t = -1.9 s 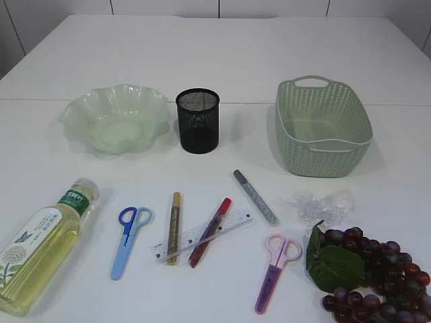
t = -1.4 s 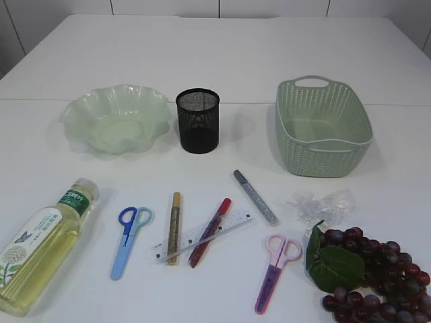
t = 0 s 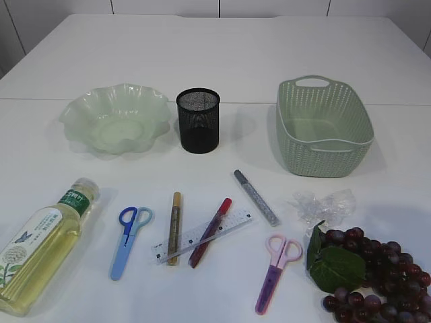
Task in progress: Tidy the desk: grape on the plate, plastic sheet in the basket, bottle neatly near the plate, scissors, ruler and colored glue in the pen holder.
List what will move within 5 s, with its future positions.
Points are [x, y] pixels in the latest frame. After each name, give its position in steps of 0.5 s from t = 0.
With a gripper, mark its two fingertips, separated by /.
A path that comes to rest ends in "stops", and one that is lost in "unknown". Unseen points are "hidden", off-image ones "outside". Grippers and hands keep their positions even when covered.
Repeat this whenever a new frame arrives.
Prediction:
bunch of dark red grapes: [372, 276] [372, 276] [372, 276] [372, 276] [371, 275] [371, 274] [373, 271] [378, 260] [377, 212] [359, 125] [306, 110]
robot's left gripper: outside outside/[4, 179] [9, 180]/[43, 184] [9, 183]/[42, 187] [8, 183]/[42, 187] [8, 183]/[42, 187] [9, 183]/[41, 188] [9, 185]/[40, 189] [7, 191]/[38, 195] [15, 198]/[45, 204] [73, 191]/[101, 199]
robot's right gripper: outside [421, 215]/outside [377, 254]/[405, 233] [370, 268]/[395, 243] [364, 272]/[388, 247] [364, 275]/[384, 254] [368, 270]/[377, 261] [370, 257]/[380, 250] [380, 210]/[391, 205] [346, 86]/[356, 89] [284, 21]/[294, 30]

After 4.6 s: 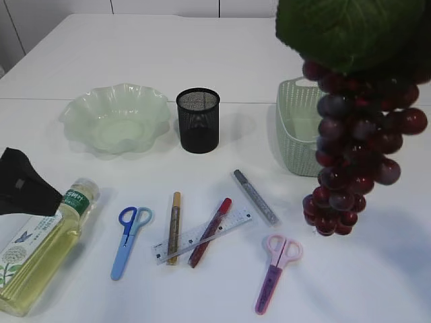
bunch of dark red grapes: [356, 108] [294, 111] [249, 107] [241, 95] [247, 89] [246, 88] [243, 86] [240, 83] [236, 84] [226, 89] [187, 79]
robot's left gripper: [25, 199]/[55, 206] [90, 184]/[118, 192] [155, 131]/[182, 148] [187, 86]/[216, 112] [220, 81]/[248, 108] [240, 110]/[265, 141] [262, 97]/[288, 125] [272, 110]/[282, 121] [274, 113]/[281, 120] [276, 114]/[282, 121] [218, 71]/[224, 76]
robot's right gripper: [338, 63]/[348, 67] [264, 24]/[275, 32] [231, 32]/[243, 40] outside/[226, 10] outside/[225, 8] outside/[223, 7] outside/[219, 5] outside/[220, 6] outside/[229, 7] outside [261, 15]/[299, 28]

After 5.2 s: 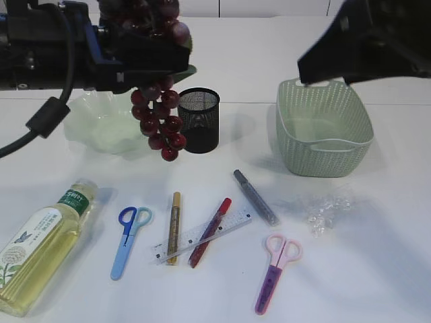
bunch of dark red grapes: [156, 66] [94, 34] [96, 20] [107, 80] [119, 117] stops
robot's left gripper: [181, 54]/[187, 58] outside/[118, 2] outside [116, 73]/[125, 75] [107, 73]/[137, 79] [99, 13]/[128, 19] [114, 14]/[141, 19] [115, 19]/[141, 13] [178, 62]/[196, 51] [148, 128]/[168, 128] [80, 134]/[101, 140]
robot's right gripper: [305, 77]/[342, 77] [395, 158]/[427, 142] [397, 158]/[429, 142] [392, 160]/[424, 145] [379, 165]/[411, 152] [378, 165]/[410, 152] [378, 165]/[410, 152] [377, 165]/[409, 152] [377, 165]/[409, 152] [366, 162]/[398, 150] [330, 188]/[361, 180]

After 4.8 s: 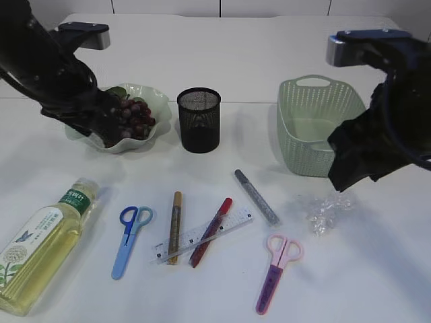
crumpled clear plastic sheet: [326, 209] [326, 209] [326, 209] [326, 209] [326, 210] [324, 211] [325, 203] [328, 190] [326, 164] [313, 99] [307, 105]
robot's left gripper: [98, 131]/[118, 137] [45, 129]/[68, 134] [21, 171]/[45, 176] [17, 185]/[42, 190] [20, 182]/[44, 187] stops
robot's right gripper: [336, 183]/[367, 174] [336, 194]/[369, 183] [330, 197]/[367, 186] [332, 200]/[368, 194] [320, 212]/[355, 207] [320, 215]/[342, 212] [329, 215]/[334, 214] [335, 208]/[339, 208] [342, 180]/[346, 179] [326, 113]/[331, 112] [299, 94]/[317, 93]

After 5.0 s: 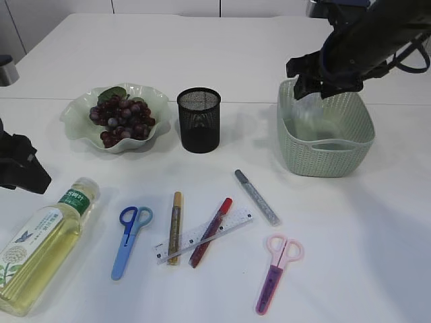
crumpled clear plastic sheet: [307, 106] [306, 131] stops
bottle of yellow tea: [43, 248] [43, 248] [43, 248] [43, 248] [43, 248] [44, 248] [45, 248] [46, 248] [46, 248] [41, 229] [29, 188]
robot's left gripper: [21, 182]/[45, 186] [24, 173]/[48, 177] [7, 187]/[35, 195] [9, 214]/[42, 228] [9, 220]/[45, 236] [18, 234]/[54, 248] [26, 243]/[61, 257] [28, 247]/[62, 261] [30, 249]/[55, 261] [33, 249]/[58, 260] [38, 205]/[64, 214]
robot's right gripper: [296, 94]/[319, 93] [309, 112]/[344, 109] [344, 75]/[386, 72] [366, 159]/[409, 153] [367, 164]/[409, 158] [365, 163]/[408, 157] [363, 163]/[405, 157] stops

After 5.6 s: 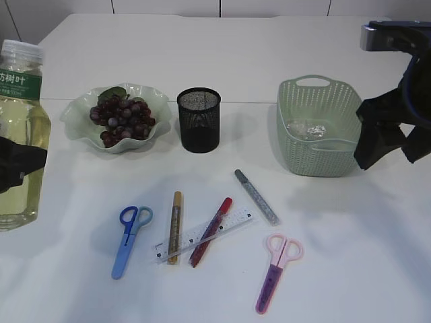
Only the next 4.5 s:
bottle of yellow tea: [16, 141] [29, 116] [48, 104] [81, 116] [107, 131] [116, 134] [122, 136] stops
robot's left gripper: [9, 149]/[40, 157] [18, 105]/[49, 111] [54, 115]/[81, 118] [83, 121]/[108, 124] [111, 138]/[133, 142] [122, 142]/[143, 146] [122, 138]/[147, 143] [121, 121]/[151, 128] [108, 68]/[140, 75] [57, 45]/[94, 50]

